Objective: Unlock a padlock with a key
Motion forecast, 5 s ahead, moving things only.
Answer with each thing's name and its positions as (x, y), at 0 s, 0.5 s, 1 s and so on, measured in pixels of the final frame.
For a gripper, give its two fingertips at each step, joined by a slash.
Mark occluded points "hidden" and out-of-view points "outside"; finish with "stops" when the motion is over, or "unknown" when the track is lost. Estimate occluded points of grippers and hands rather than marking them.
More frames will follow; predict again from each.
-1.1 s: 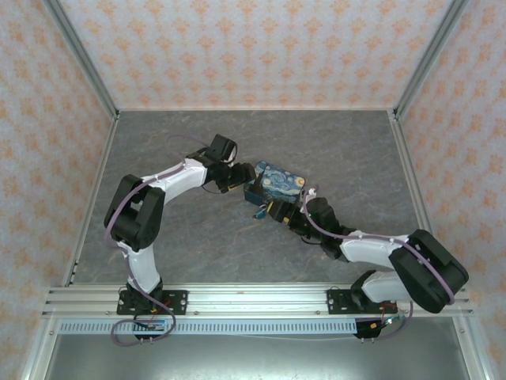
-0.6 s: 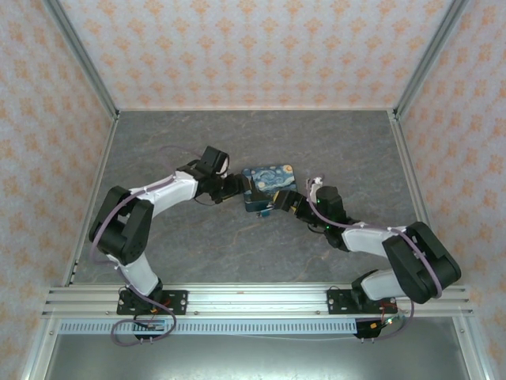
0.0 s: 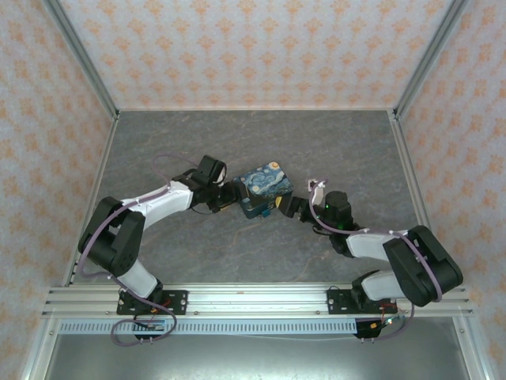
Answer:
key with teal tag: (266, 211) (266, 212) (265, 213) (264, 214) (265, 215) (266, 217) (267, 218) (269, 218) (271, 217) (277, 211) (286, 203)
robot's right gripper: (274, 205)/(287, 201) (265, 214)/(275, 210) (260, 210)/(269, 206) (260, 211)/(267, 208) (263, 214)/(268, 212) (264, 215)/(268, 213) (264, 216)/(268, 214) (267, 216)/(268, 216) (271, 216)/(271, 216) (276, 209)/(276, 209) (284, 201)/(285, 201)

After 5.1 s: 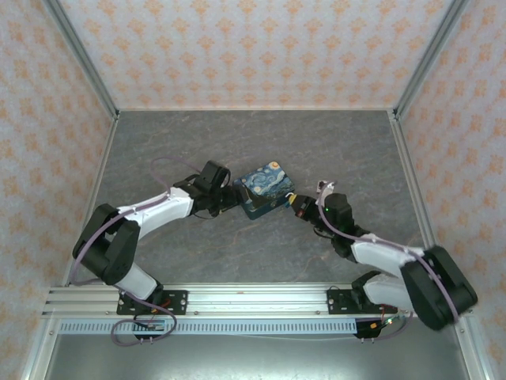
key with teal tag: (288, 202) (293, 220) (299, 238) (300, 248) (296, 245) stops
robot's left gripper: (228, 205)/(246, 198) (206, 185)/(231, 178) (188, 184)/(215, 179) (186, 186)/(214, 181) (182, 186)/(210, 181) (165, 179)/(195, 173) (159, 179)/(190, 173) (158, 181)/(189, 176) (159, 183)/(191, 179) (159, 184)/(190, 181) (155, 178)/(185, 177)
robot's right gripper: (288, 200)/(288, 200) (303, 216)/(303, 216) (299, 240)/(300, 240) (298, 243)/(298, 243) (296, 232)/(303, 232) (316, 200)/(337, 197) (332, 196)/(364, 191) (338, 198)/(367, 197) (336, 186)/(364, 185) (331, 178)/(358, 176) (334, 173)/(360, 172)

